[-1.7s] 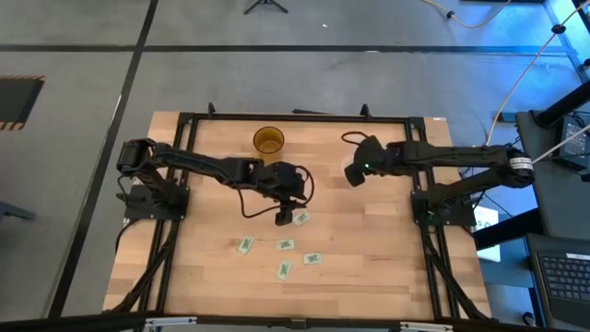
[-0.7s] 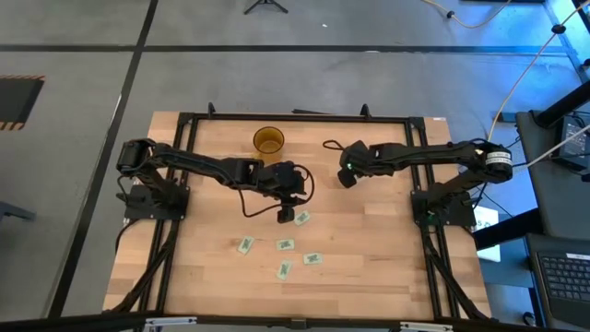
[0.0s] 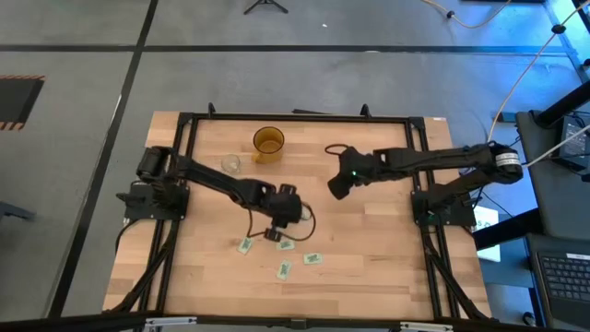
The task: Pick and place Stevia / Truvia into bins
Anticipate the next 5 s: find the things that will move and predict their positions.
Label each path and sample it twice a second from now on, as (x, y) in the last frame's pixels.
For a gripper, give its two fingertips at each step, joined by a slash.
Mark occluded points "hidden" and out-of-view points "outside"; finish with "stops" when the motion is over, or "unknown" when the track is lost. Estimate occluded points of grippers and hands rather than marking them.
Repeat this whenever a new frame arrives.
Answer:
green sweetener packet: (301, 219) (304, 220) (306, 222) (308, 224) (314, 225) (316, 225) stops
robot's left gripper: (294, 216)/(292, 221) (297, 218)/(296, 221) (299, 216)/(299, 217) (304, 224)/(304, 225) (310, 225)/(310, 225) (315, 224)/(315, 224) stops
robot's right gripper: (335, 180)/(341, 176) (336, 201)/(342, 196) (331, 207)/(337, 204) (343, 216)/(349, 213) (335, 224)/(340, 223) (334, 225)/(339, 224) (325, 224)/(329, 224) stops

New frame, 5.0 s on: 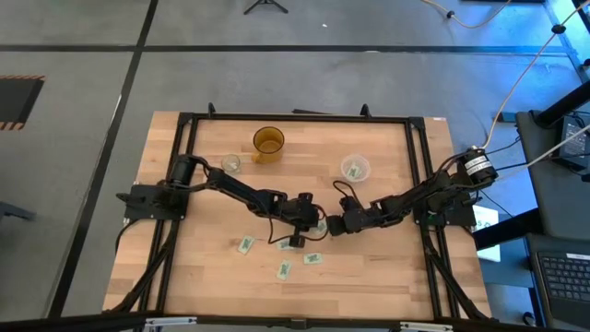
green sweetener packet: (321, 225) (330, 205) (339, 184) hidden hidden hidden hidden hidden (355, 171) stops
robot's left gripper: (318, 226)/(318, 226) (311, 204)/(310, 211) (307, 206)/(306, 213) (307, 205)/(306, 211) (307, 205)/(307, 211) (307, 205)/(307, 211) (307, 205)/(307, 211) (306, 216)/(304, 222) (309, 251)/(307, 256) (310, 256)/(309, 259) (309, 258)/(308, 259)
robot's right gripper: (328, 227)/(328, 227) (327, 225)/(327, 225) (345, 186)/(345, 186) (373, 167)/(373, 167) (363, 166)/(363, 166) (357, 169)/(357, 169) (355, 170)/(358, 169) (349, 164)/(353, 162) (338, 212)/(340, 207) (331, 239)/(334, 234) (326, 251)/(329, 247)

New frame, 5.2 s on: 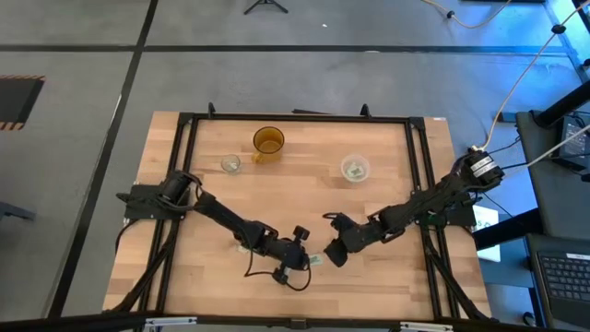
robot's left gripper: (308, 261)/(308, 262) (309, 261)/(308, 262) (309, 260)/(308, 261) (309, 259)/(308, 260) (310, 259)/(309, 260) (307, 232)/(305, 238) (301, 229)/(300, 235) (302, 226)/(300, 232) (302, 225)/(301, 231) (302, 225)/(301, 231) (296, 225)/(295, 231)
robot's right gripper: (324, 252)/(328, 249) (327, 259)/(330, 256) (323, 260)/(327, 257) (319, 256)/(322, 254) (321, 256)/(322, 256) (319, 251)/(319, 250) (341, 193)/(341, 193) (361, 168)/(361, 168) (358, 167)/(358, 167) (358, 170)/(359, 170) (357, 167)/(362, 165)

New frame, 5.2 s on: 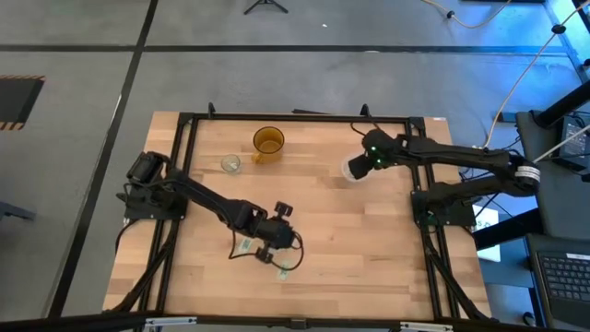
green sweetener packet: hidden hidden hidden (305, 243) (306, 243) (307, 243) (307, 243) (307, 243) (308, 242) (319, 219) (345, 177)
robot's left gripper: (290, 233)/(288, 239) (284, 244)/(283, 247) (288, 245)/(287, 247) (297, 243)/(297, 244) (301, 243)/(301, 244) (306, 241)/(305, 243) (306, 241)/(306, 242) (307, 241)/(306, 242) (306, 233)/(305, 237) (304, 214)/(303, 222) (303, 218)/(302, 226)
robot's right gripper: (356, 164)/(362, 161) (330, 178)/(333, 174) (329, 210)/(333, 206) (318, 232)/(322, 229) (317, 242)/(321, 239) (314, 246)/(318, 244) (312, 244)/(316, 243) (313, 244)/(316, 243) (314, 243)/(314, 242) (313, 227)/(313, 227) (350, 181)/(350, 181)

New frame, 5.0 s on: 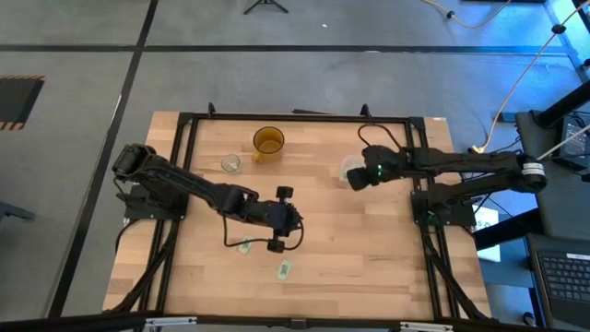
green sweetener packet: (284, 269) (284, 269) (284, 269) (284, 269) (284, 269) hidden hidden (297, 257) stops
robot's left gripper: (303, 218)/(302, 226) (302, 219)/(301, 226) (302, 219)/(302, 226) (289, 242)/(287, 249) (286, 267)/(286, 267) (283, 279)/(283, 279) (285, 273)/(285, 273) (290, 264)/(290, 264) (292, 263)/(292, 263) stops
robot's right gripper: (351, 180)/(351, 180) (357, 171)/(357, 171) (356, 171)/(359, 170) (348, 168)/(352, 166) (333, 195)/(336, 190) (331, 223)/(334, 218) (319, 245)/(320, 241) (313, 251)/(316, 248) (305, 246)/(308, 243) (300, 251)/(304, 247) (301, 258)/(304, 255)

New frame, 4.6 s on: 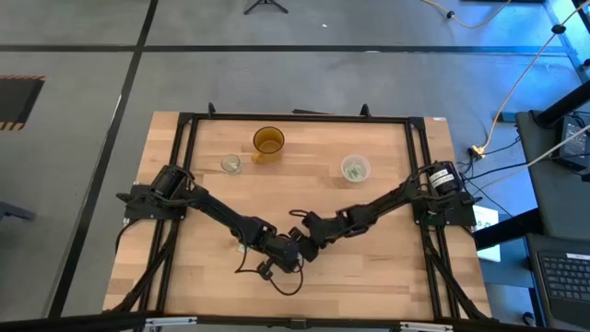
robot's left gripper: (293, 260)/(293, 260) (293, 259)/(293, 259) (290, 264)/(290, 264) (291, 263)/(291, 263) (290, 264)/(290, 264) (288, 264)/(288, 265) (285, 249)/(285, 249) (280, 240)/(280, 240) (282, 236)/(282, 236) (283, 236)/(283, 236) (274, 231)/(274, 231)
robot's right gripper: (300, 252)/(304, 248) (301, 258)/(304, 255) (301, 261)/(303, 258) (301, 261)/(303, 259) (302, 260)/(302, 260) (301, 255)/(301, 255) (303, 233)/(303, 233) (344, 175)/(344, 175) (358, 166)/(358, 166) (356, 170)/(356, 170) (358, 166)/(363, 164)

